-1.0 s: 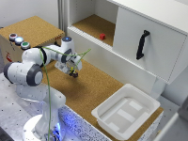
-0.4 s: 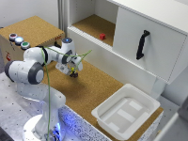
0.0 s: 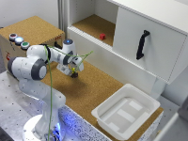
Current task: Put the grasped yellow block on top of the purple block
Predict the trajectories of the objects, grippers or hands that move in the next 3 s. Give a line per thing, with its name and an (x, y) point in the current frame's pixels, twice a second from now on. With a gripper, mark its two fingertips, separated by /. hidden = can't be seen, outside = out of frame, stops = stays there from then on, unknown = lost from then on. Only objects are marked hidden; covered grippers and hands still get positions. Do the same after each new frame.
gripper: (76, 69)/(73, 67) (77, 68)/(74, 67) (76, 69)/(73, 67) (78, 70)/(72, 66) (77, 64)/(70, 59) (78, 49)/(70, 44) (83, 41)/(75, 35)

